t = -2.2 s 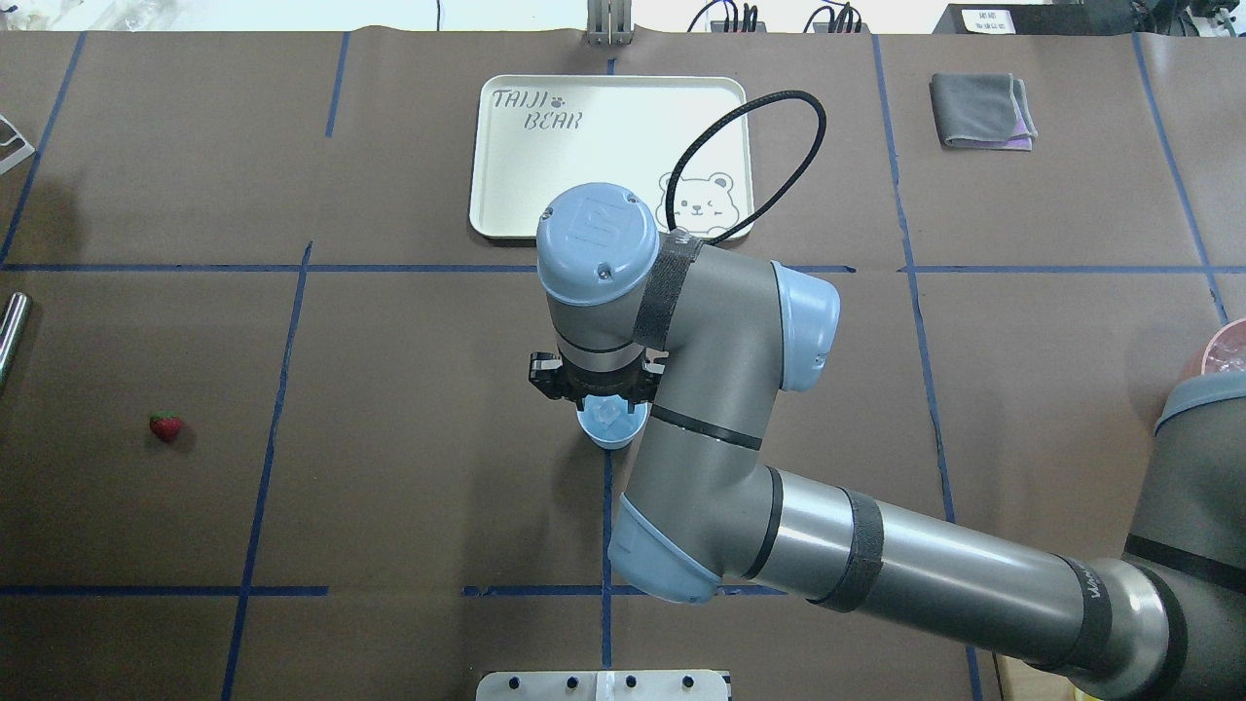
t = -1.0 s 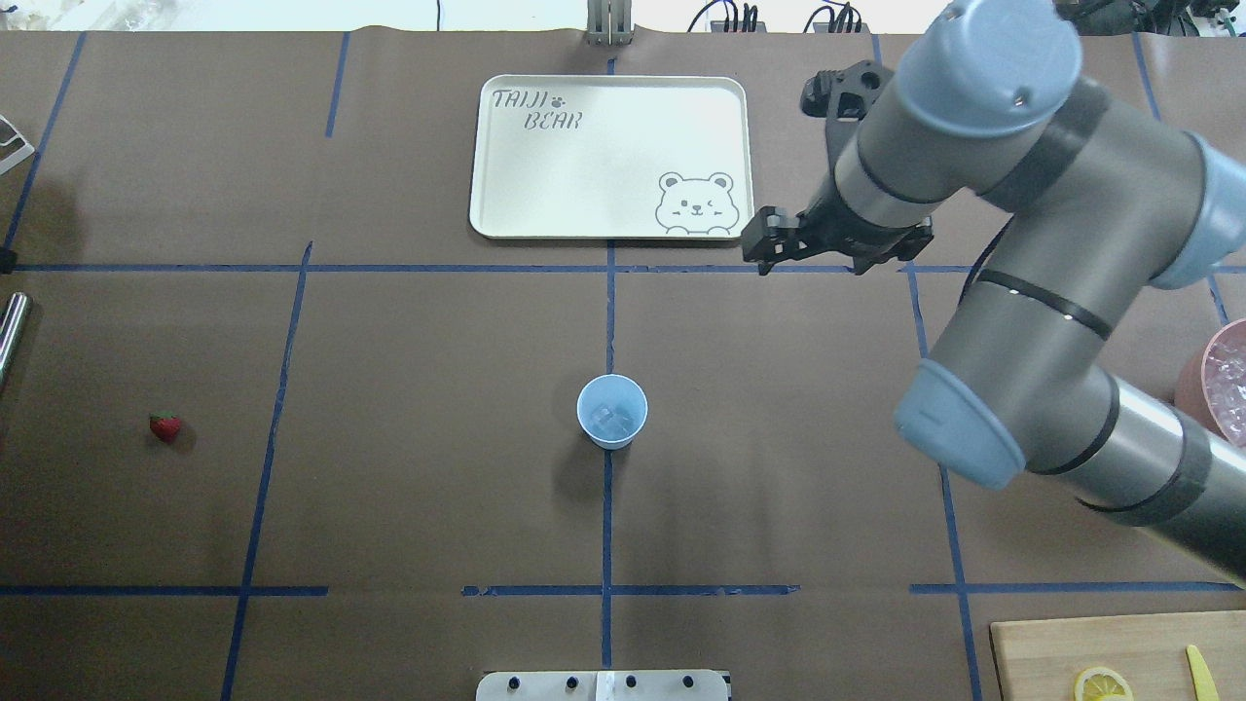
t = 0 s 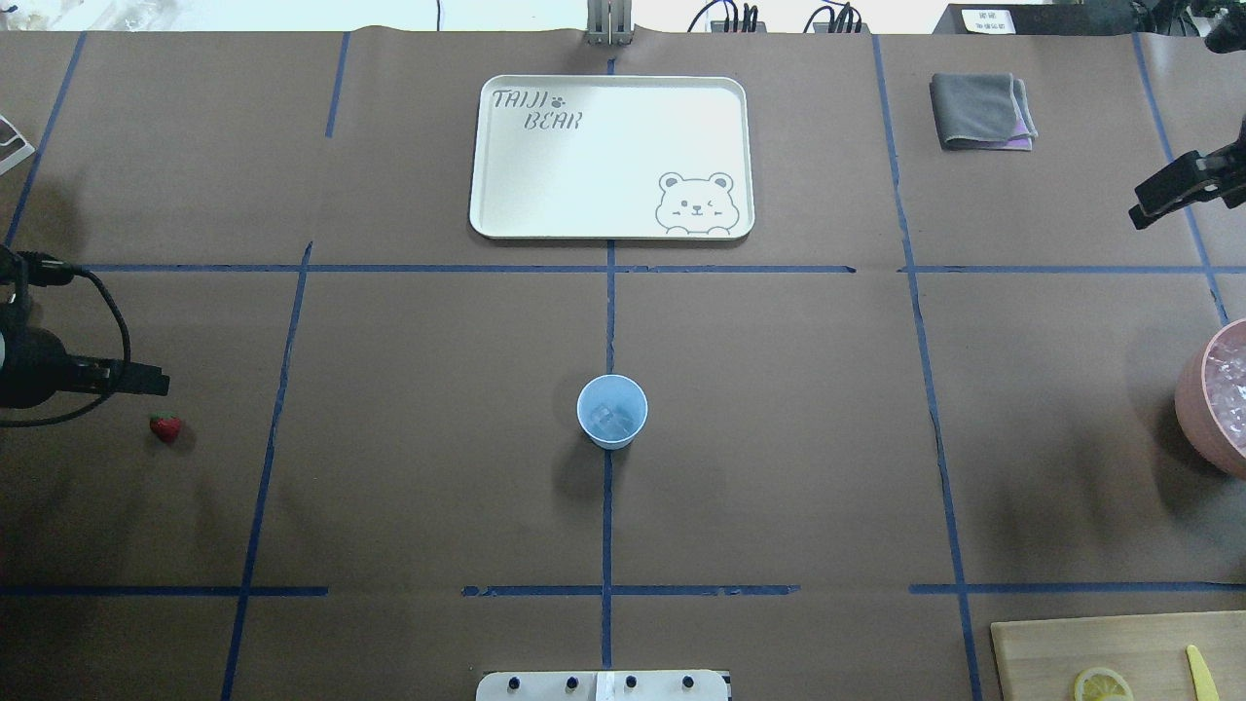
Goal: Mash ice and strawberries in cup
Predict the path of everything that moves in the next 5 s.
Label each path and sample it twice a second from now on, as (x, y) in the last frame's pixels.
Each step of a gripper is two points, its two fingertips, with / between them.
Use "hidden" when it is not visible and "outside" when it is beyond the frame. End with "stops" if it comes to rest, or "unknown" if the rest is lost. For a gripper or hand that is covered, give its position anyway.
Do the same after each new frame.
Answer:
red strawberry: (167, 426) (167, 426) hidden hidden hidden hidden hidden hidden (294, 358) (408, 353) (515, 368)
robot's left gripper: (90, 380)/(165, 385) (119, 401)/(191, 408) (131, 415)/(201, 422) (136, 418)/(201, 424) (140, 419)/(198, 424) (154, 420)/(190, 424) (165, 422)/(189, 425) (179, 406)/(205, 407) (283, 353)/(313, 353) (393, 341)/(423, 338) (504, 370)/(534, 367)
robot's right gripper: (1138, 220)/(1222, 200) (1208, 231)/outside (1210, 232)/outside (1210, 231)/outside (1209, 231)/outside (1208, 232)/outside (1209, 231)/outside (1244, 221)/outside outside outside outside

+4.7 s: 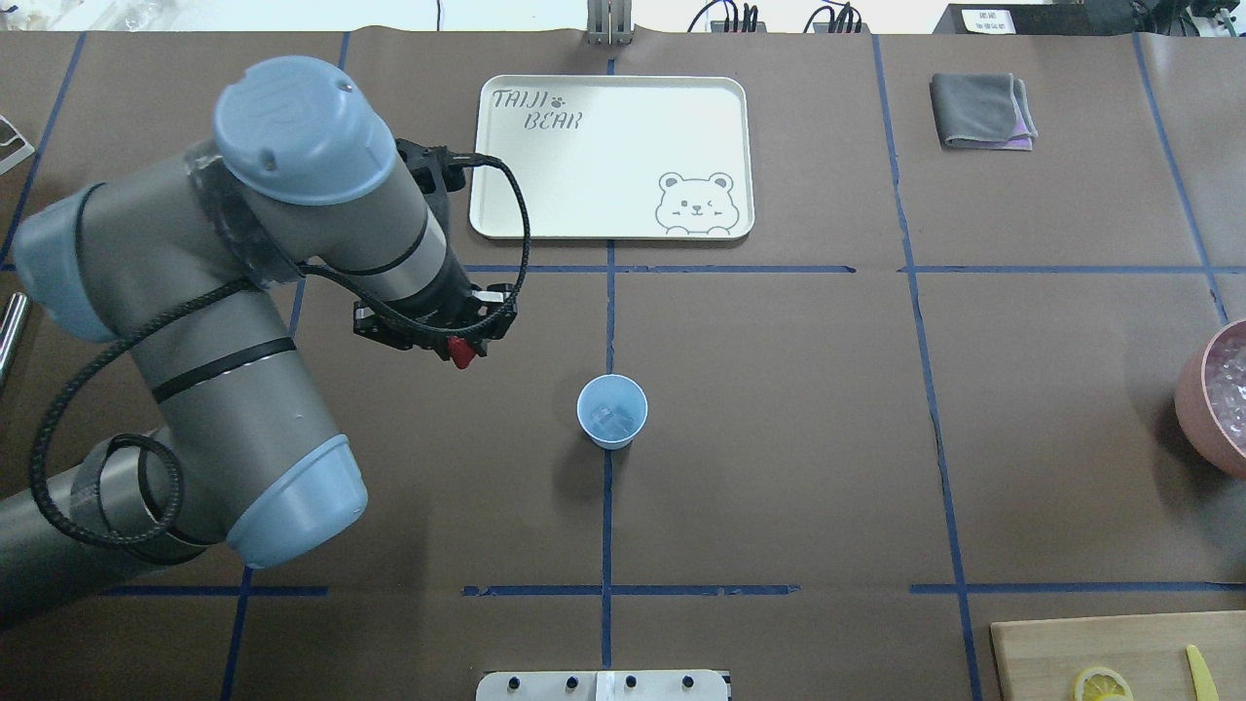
red strawberry: (460, 350) (554, 376) (622, 381) (613, 395) (609, 404) (610, 411) (607, 418) stops
robot's left gripper: (446, 350)/(477, 347) (546, 381)/(575, 377) (609, 382)/(637, 378) (599, 398)/(627, 394) (597, 404)/(624, 399) (594, 411)/(632, 405) (569, 414)/(649, 402) (541, 416)/(627, 405) (393, 380)/(479, 382) (174, 306)/(265, 323) (24, 250)/(116, 269)

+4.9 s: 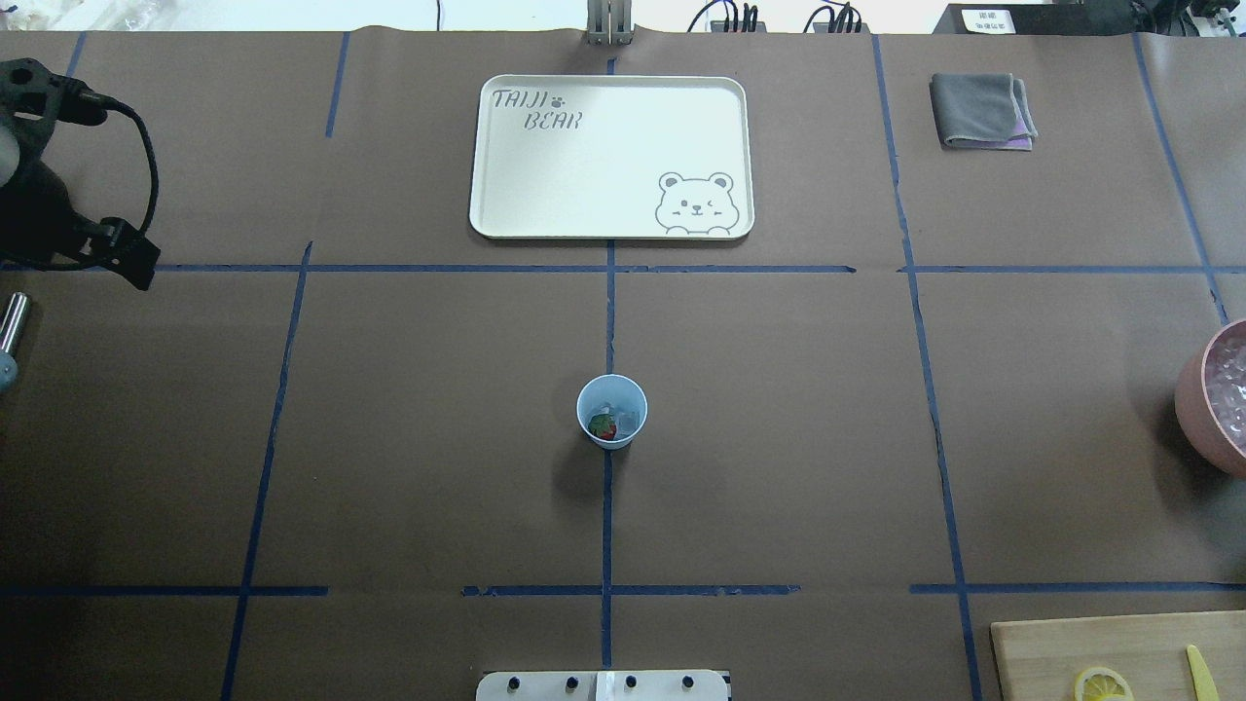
robot's left gripper: (55, 263)/(148, 282) outside/(62, 256) outside/(30, 261) outside/(16, 284) outside/(18, 285) outside/(38, 300) outside/(43, 307) outside/(53, 317) outside/(52, 319) outside/(49, 320) (3, 320)/(47, 321)

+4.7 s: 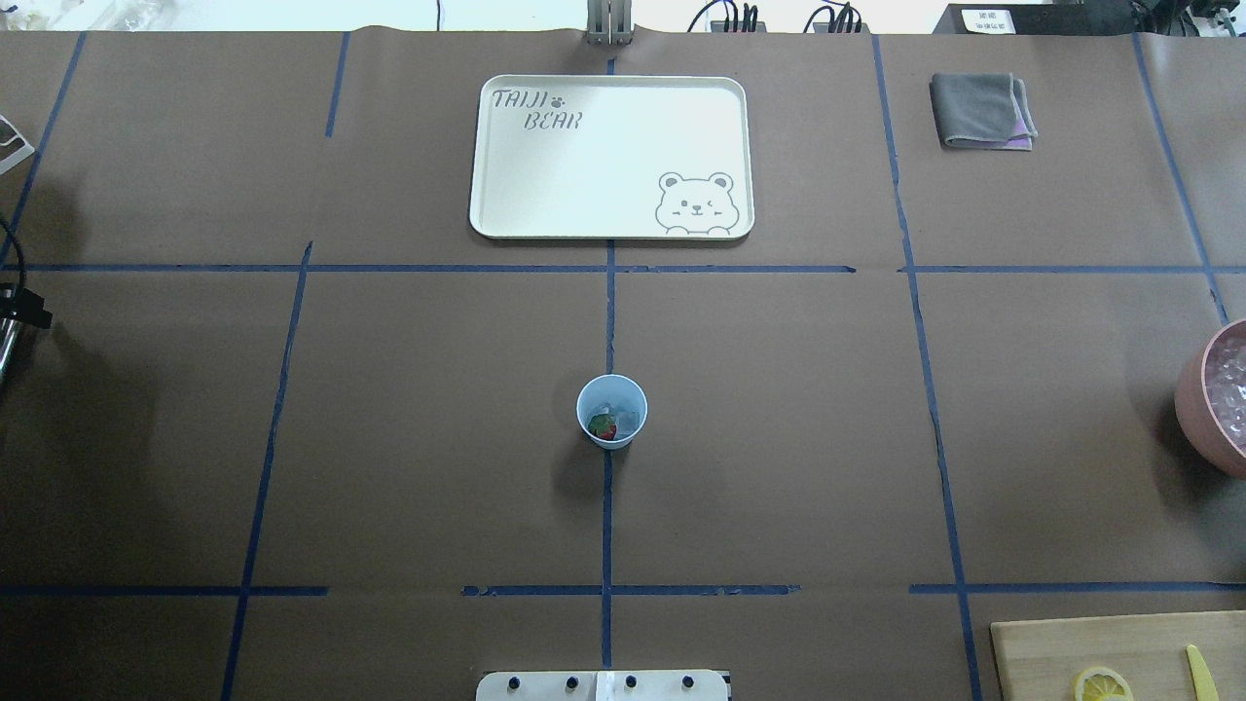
steel muddler with black tip: (6, 345) (8, 352) (10, 359) (13, 356) (20, 319) (81, 255) (152, 185) (251, 139) (383, 193) (510, 259) (569, 293)
robot's left gripper: (0, 320)/(48, 321) (6, 320)/(46, 321) (16, 319)/(39, 320) (24, 313)/(45, 313) (34, 266)/(54, 266) (67, 170)/(86, 175) (126, 65)/(147, 72) (248, 45)/(273, 53) (414, 108)/(435, 117) (507, 177)/(527, 185) (568, 259)/(588, 270)

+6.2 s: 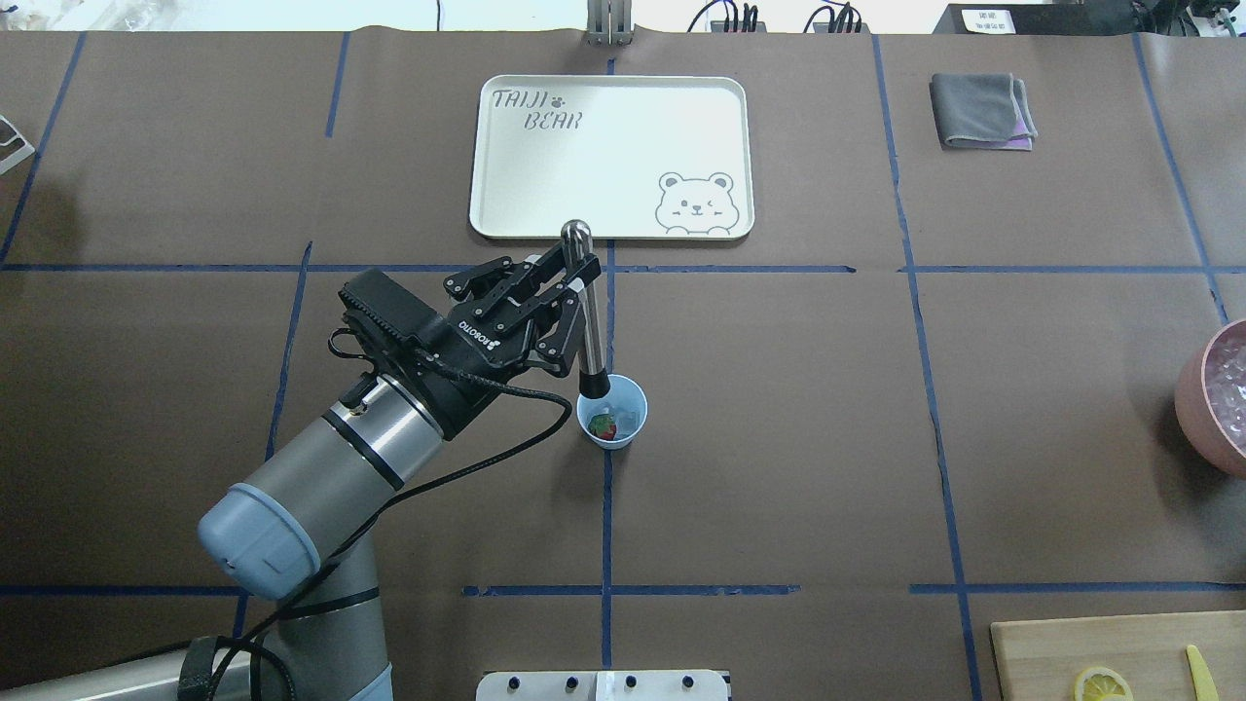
steel muddler with black tip: (586, 312) (584, 313) (595, 327) (602, 338) (602, 345) (602, 351) (602, 355) (601, 360) (602, 364) (607, 347) (576, 283)
robot's left gripper: (574, 247)/(597, 260) (574, 249)/(596, 262) (587, 266)/(610, 278) (592, 278)/(615, 290) (593, 287)/(615, 298) (594, 294)/(616, 305) (593, 296)/(615, 308) (593, 302)/(615, 313) (593, 309)/(615, 321) (600, 291)/(623, 303) (574, 209)/(603, 224)

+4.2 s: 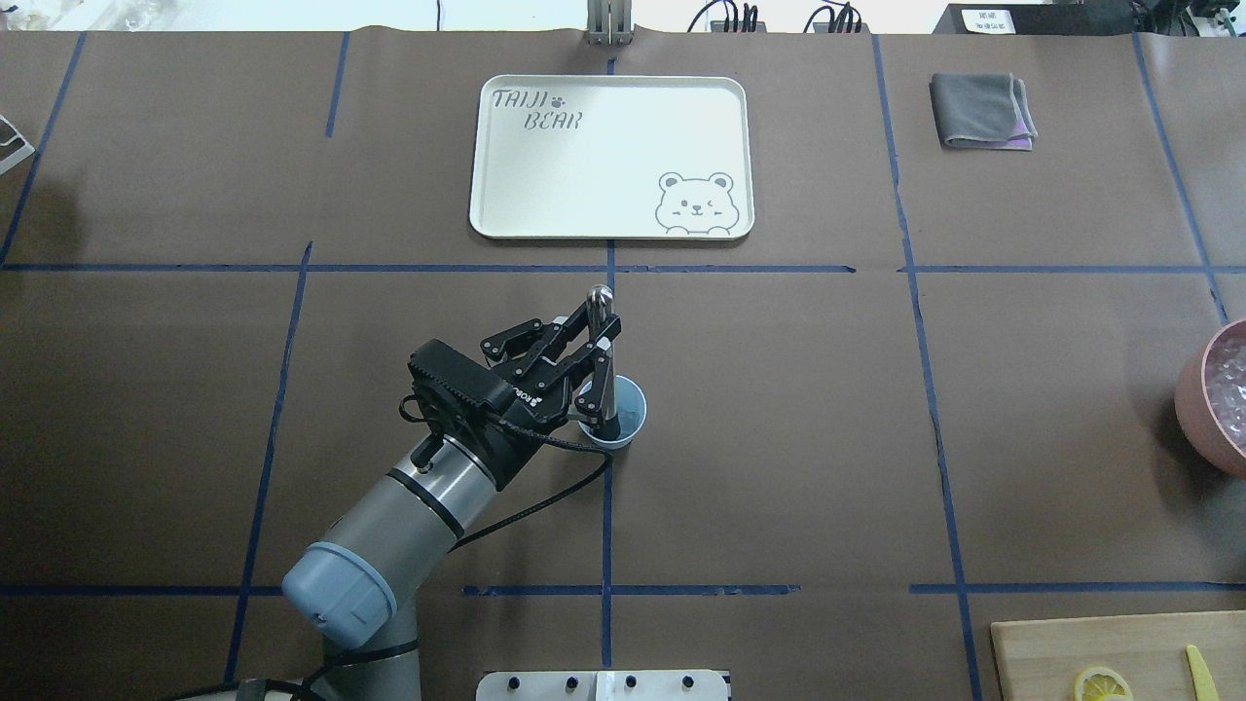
steel muddler with black tip: (604, 364) (609, 340) (556, 253) (469, 174) (339, 165) (205, 214) (106, 290) (46, 304) (3, 311) (0, 315) hidden
robot's left gripper: (595, 307)/(618, 319) (598, 277)/(622, 290) (545, 169)/(575, 183) (458, 84)/(487, 95) (329, 70)/(354, 78) (195, 139)/(220, 142) (106, 222)/(133, 221) (17, 262)/(44, 263) (5, 278)/(28, 279) outside/(16, 301) outside/(11, 311)

